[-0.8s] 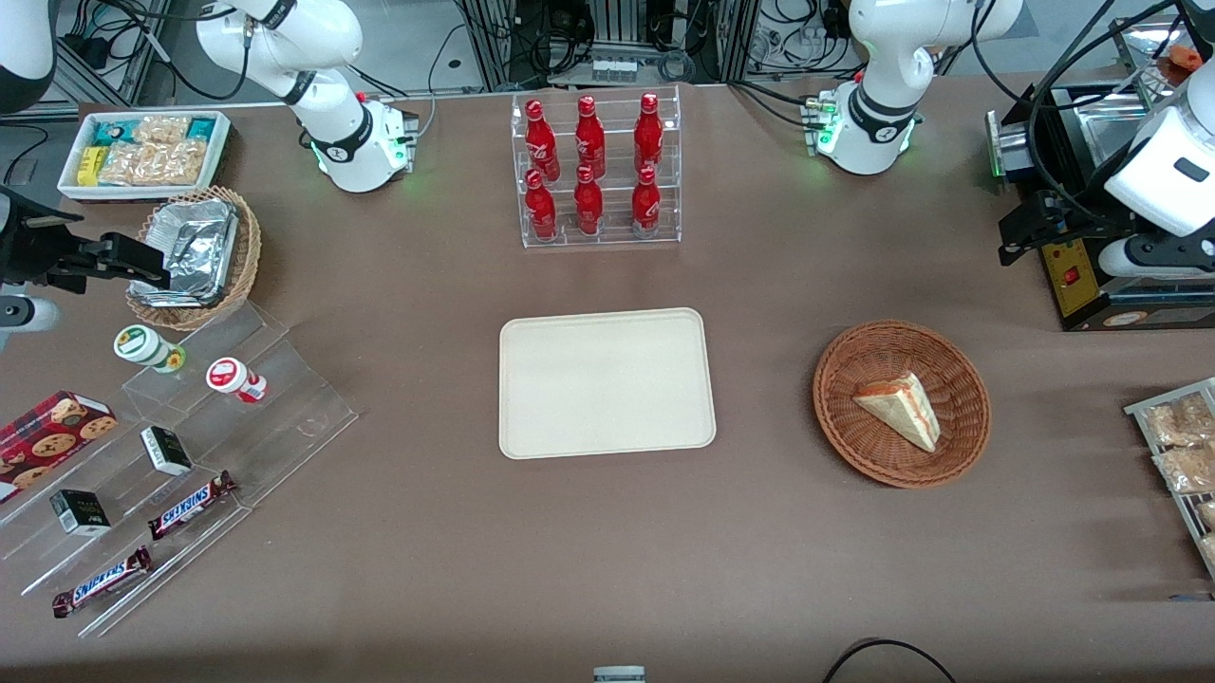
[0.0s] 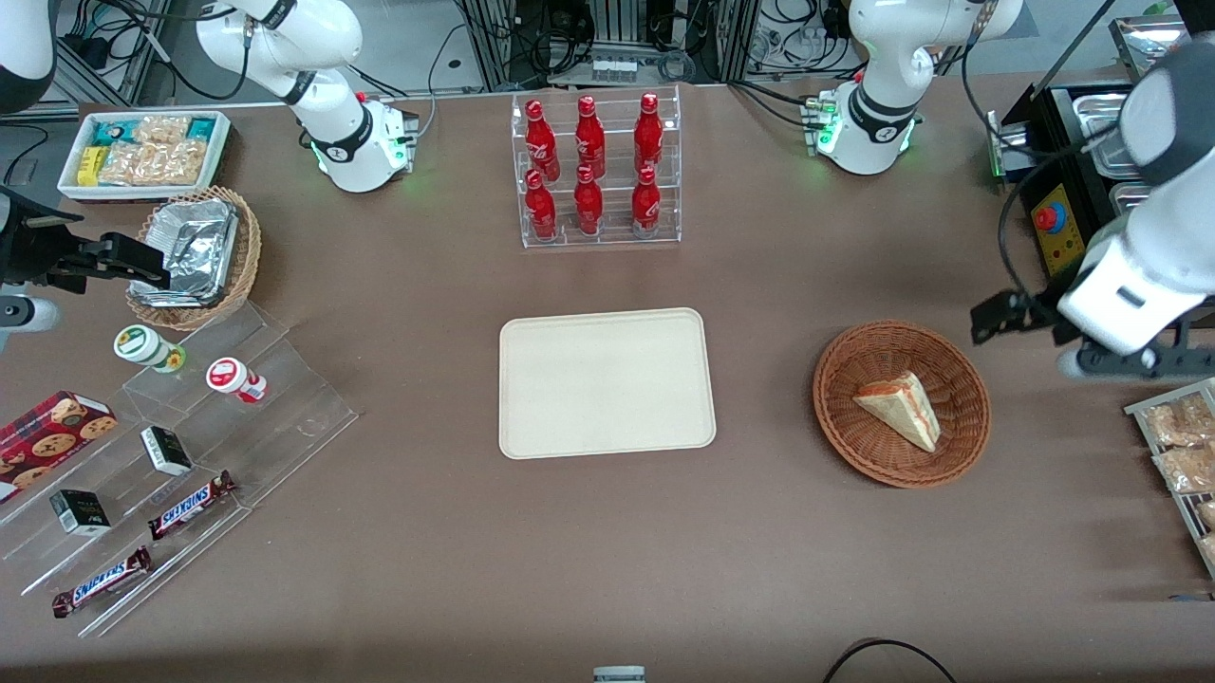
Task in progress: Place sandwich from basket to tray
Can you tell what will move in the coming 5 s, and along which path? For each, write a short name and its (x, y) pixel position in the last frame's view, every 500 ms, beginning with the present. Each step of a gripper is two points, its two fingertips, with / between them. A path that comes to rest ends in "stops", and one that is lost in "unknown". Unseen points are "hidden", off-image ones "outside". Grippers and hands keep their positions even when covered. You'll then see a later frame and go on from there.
triangular sandwich: (904, 408) (904, 408) (904, 408) (904, 408) (904, 408) (904, 409) (906, 413) (907, 417) (926, 419) (867, 428) (750, 420)
gripper: (978, 336)/(1053, 336) (940, 414)/(1003, 402) (913, 432)/(960, 403) (899, 411)/(938, 380) (897, 405)/(935, 373) (889, 411)/(924, 379) (893, 411)/(918, 387) (902, 409)/(912, 399) (928, 409)/(934, 403) (864, 411)/(872, 406) (734, 395)/(743, 392)

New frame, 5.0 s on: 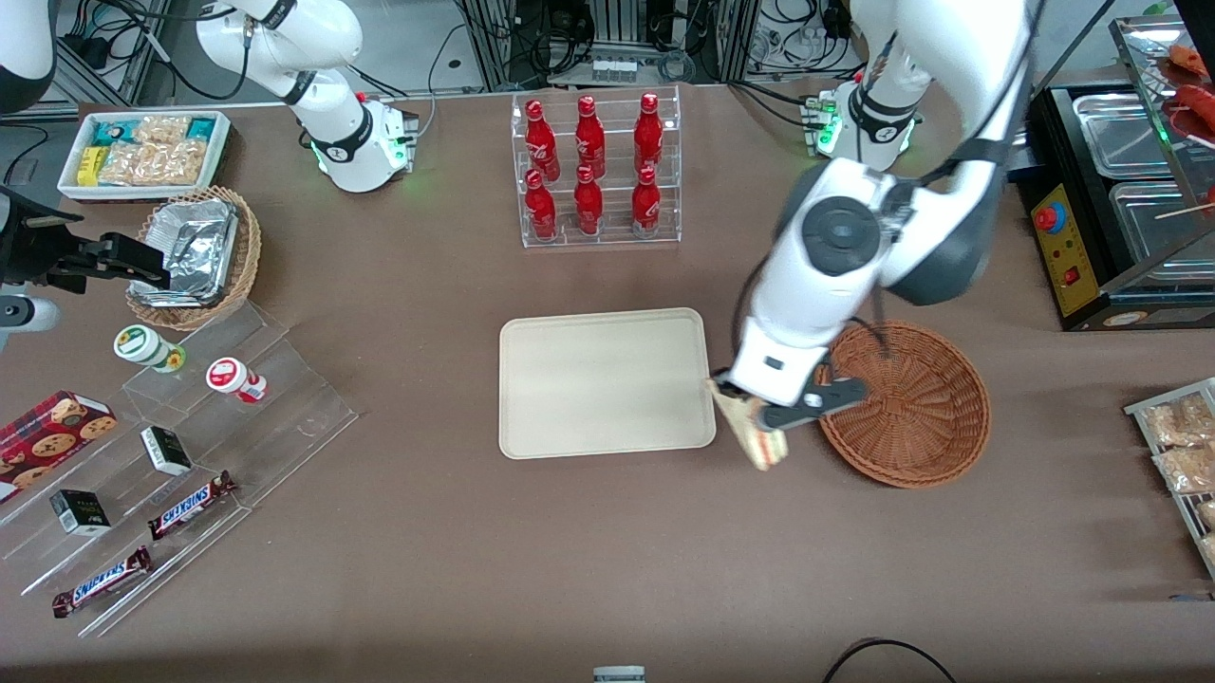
triangular sandwich: (752, 421) (699, 399) (646, 377) (602, 359) stops
gripper: (739, 396)/(748, 393) (646, 359)/(654, 358) (610, 339)/(618, 339) (595, 338)/(602, 338) (598, 347)/(606, 348) (585, 354)/(612, 356) (584, 349)/(643, 348) (692, 351)/(758, 338) (830, 336)/(900, 321) (931, 325)/(1005, 313) (985, 314)/(1060, 306)

